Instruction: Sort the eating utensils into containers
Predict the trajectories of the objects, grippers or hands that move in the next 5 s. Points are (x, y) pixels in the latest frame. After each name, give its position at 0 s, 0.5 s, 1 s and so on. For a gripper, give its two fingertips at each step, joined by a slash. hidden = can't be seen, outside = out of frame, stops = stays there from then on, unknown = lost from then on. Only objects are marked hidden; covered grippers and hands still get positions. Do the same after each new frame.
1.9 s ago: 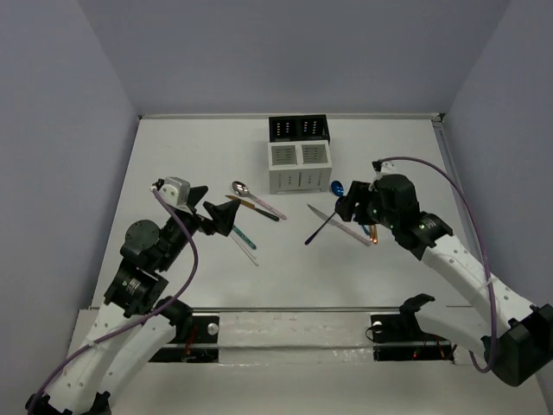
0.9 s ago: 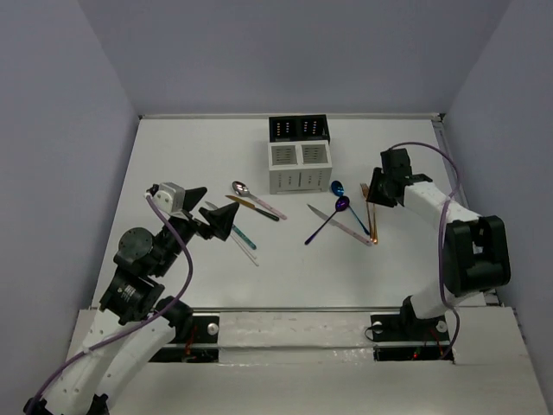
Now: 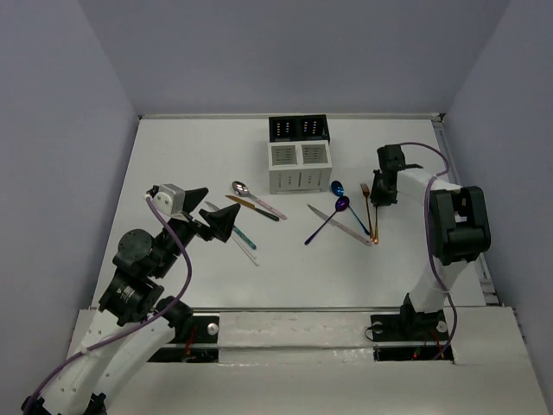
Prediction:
gold fork: (377, 214) (372, 176) (346, 142) (317, 120) (317, 135) (325, 144) stops
copper fork: (367, 212) (367, 211) (366, 211) (366, 211) (366, 211) (366, 211) (366, 211) (366, 211) (367, 206) (347, 158) (323, 121)
right gripper: (373, 204)/(379, 205) (370, 172)/(374, 173) (344, 139)/(348, 141) (316, 115)/(320, 117) (307, 136)/(319, 140) (331, 154)/(343, 160) (357, 202)/(369, 206) (360, 205)/(372, 207) (364, 201)/(371, 202) (345, 157)/(350, 158) (322, 126)/(326, 127)

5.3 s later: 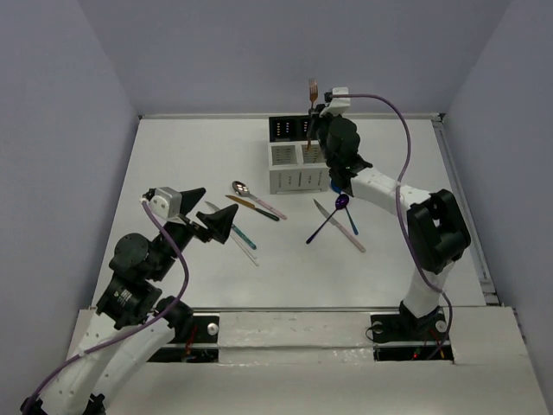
copper fork: (311, 114) (316, 128) (324, 143) (324, 143) (324, 143) (324, 143) (324, 143) (324, 143) (324, 143) hidden (324, 143)
purple spoon: (329, 218) (329, 218) (329, 218) (329, 218) (329, 218) (330, 218) (331, 219) (330, 215) (319, 181) (298, 115) (300, 92)
right gripper: (309, 121)/(314, 123) (313, 136)/(320, 139) (320, 152)/(331, 157) (333, 215)/(344, 219) (327, 216)/(337, 221) (328, 215)/(336, 219) (329, 214)/(336, 217) (329, 208)/(334, 210) (318, 174)/(323, 176) (296, 117)/(301, 120) (295, 101)/(300, 102)

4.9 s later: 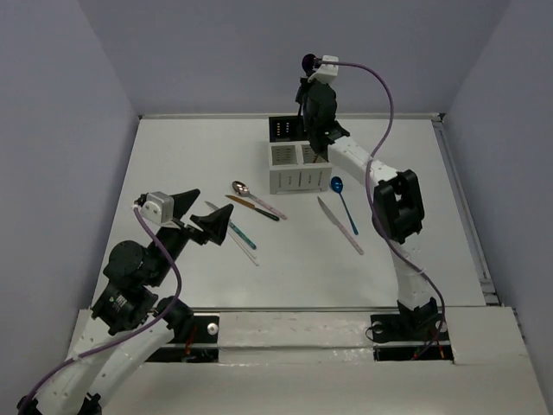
purple spoon: (303, 91) (295, 100) (295, 109) (298, 116) (299, 119) (299, 119) (299, 119) (299, 119) (299, 119) (299, 119) hidden
blue spoon: (345, 205) (345, 205) (345, 205) (345, 205) (345, 205) (346, 205) (349, 204) (358, 189) (320, 118) (289, 79) (283, 109)
right gripper: (299, 99)/(303, 101) (287, 106)/(296, 109) (306, 131)/(317, 135) (341, 168)/(351, 172) (349, 196)/(360, 199) (342, 199)/(352, 200) (347, 198)/(352, 199) (356, 184)/(361, 186) (318, 116)/(321, 119) (287, 78)/(289, 82) (274, 106)/(281, 111)

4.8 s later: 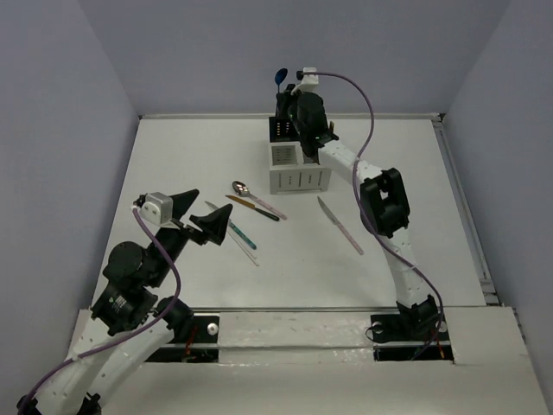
blue spoon: (279, 103) (289, 118) hidden hidden (298, 118) (298, 118) (298, 118) (298, 118) (298, 118) hidden hidden
silver spoon with pink handle: (258, 200) (258, 200) (258, 200) (258, 200) (258, 200) (258, 200) (258, 201) (255, 166) (291, 80) (285, 97) (286, 113)
left gripper: (199, 189)/(232, 204) (199, 189)/(232, 204) (196, 189)/(230, 201) (188, 189)/(223, 198) (183, 189)/(219, 196) stops
right gripper: (276, 100)/(280, 104) (271, 115)/(283, 122) (270, 119)/(282, 127) (255, 167)/(266, 175) (246, 198)/(257, 201) (250, 201)/(259, 197) (254, 202)/(260, 198) (253, 170)/(259, 168) (288, 83)/(292, 86) (283, 100)/(287, 102) (275, 112)/(287, 117)

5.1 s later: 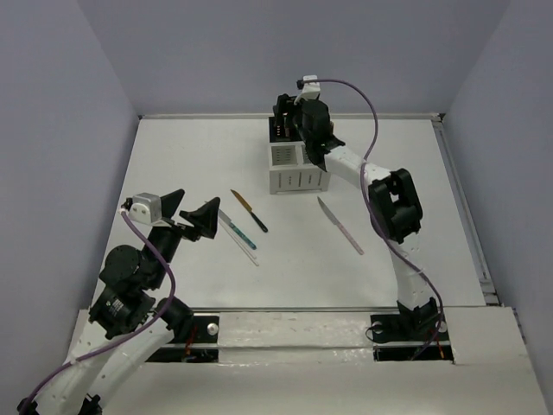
silver knife with pink handle: (340, 226) (340, 226) (340, 226) (340, 226) (335, 222) (310, 172) (284, 130) (272, 139) (270, 144) stops
right gripper: (274, 114)/(287, 119) (316, 159)/(328, 164) (334, 225)/(347, 225) (336, 228)/(346, 227) (333, 223)/(339, 223) (308, 176)/(312, 179) (286, 135)/(293, 139) (283, 138)/(295, 143) (282, 138)/(292, 150) (251, 221)/(261, 217) (253, 220)/(261, 215)

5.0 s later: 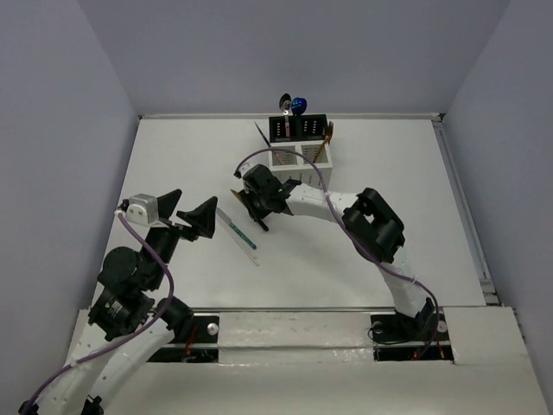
gold knife with dark handle: (250, 211) (251, 209) (239, 153) (275, 114) (276, 128) (274, 144) stops
right gripper: (253, 220)/(261, 215) (257, 218)/(261, 214) (244, 164)/(249, 166) (275, 125)/(280, 125) (277, 143)/(282, 143) (274, 154)/(285, 157) (246, 204)/(257, 209) (238, 231)/(248, 230) (240, 236)/(248, 232) stops

